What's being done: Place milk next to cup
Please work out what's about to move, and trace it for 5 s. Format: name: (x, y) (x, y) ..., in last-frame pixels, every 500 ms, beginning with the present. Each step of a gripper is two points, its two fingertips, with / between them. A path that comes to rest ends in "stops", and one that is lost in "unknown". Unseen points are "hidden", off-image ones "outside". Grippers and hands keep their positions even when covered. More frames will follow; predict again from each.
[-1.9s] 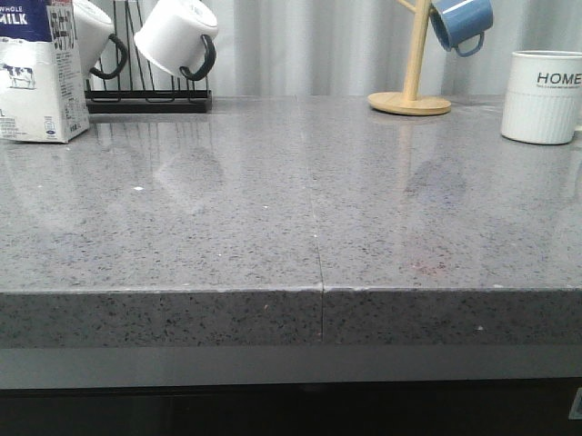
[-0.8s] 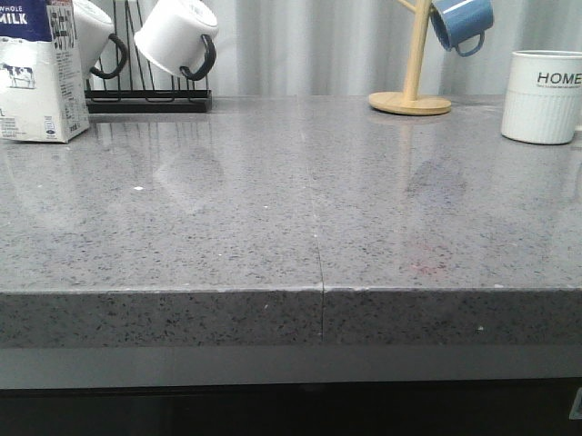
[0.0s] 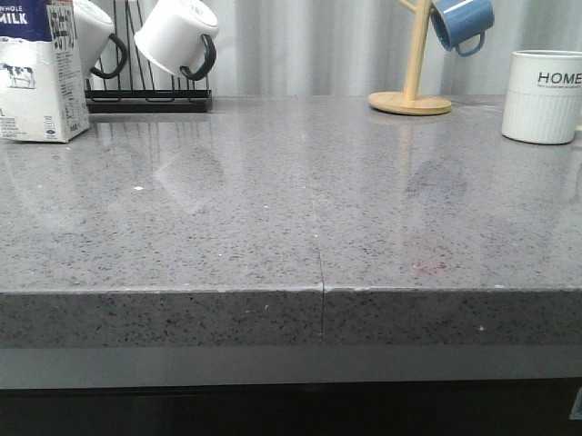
white ribbed HOME mug: (547, 97) (547, 97) (547, 97) (547, 97) (547, 96) (540, 84) (417, 49) (320, 75) (319, 106) stops
robot's right gripper: outside outside outside outside outside outside (463, 57)/(467, 58) (365, 85)/(369, 85) (358, 109)/(370, 110) (370, 110)/(394, 111) (482, 59)/(483, 60)

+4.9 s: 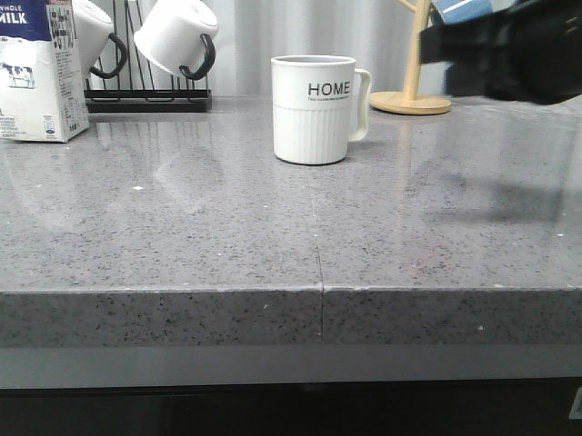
blue and white milk carton: (38, 66) (38, 66) (38, 66) (38, 66) (38, 66) (38, 66) (38, 66) (36, 66) (33, 65) (80, 59) (159, 50)
robot's left gripper: outside outside outside outside outside outside outside/(53, 53) (26, 60)/(92, 55) (57, 87)/(108, 83) (60, 60)/(102, 55) (194, 41)/(235, 36)
robot's right gripper: (454, 76)/(458, 76) outside outside outside outside outside outside outside outside stops

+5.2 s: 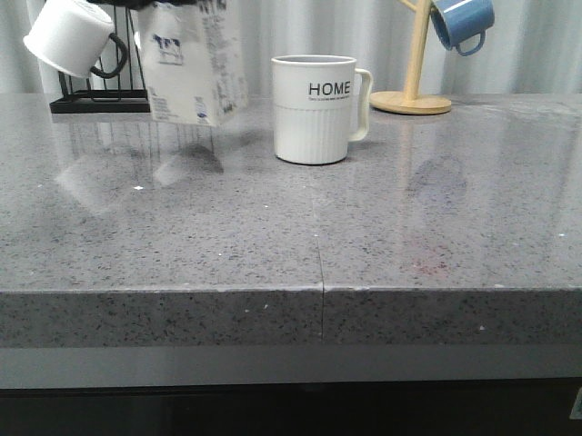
blue and white milk carton: (191, 46) (210, 66) (222, 75) stops
robot's left gripper: (231, 49)/(272, 44) (256, 84)/(296, 78) (251, 88)/(310, 79) (212, 60)/(269, 51) outside outside outside outside outside stops

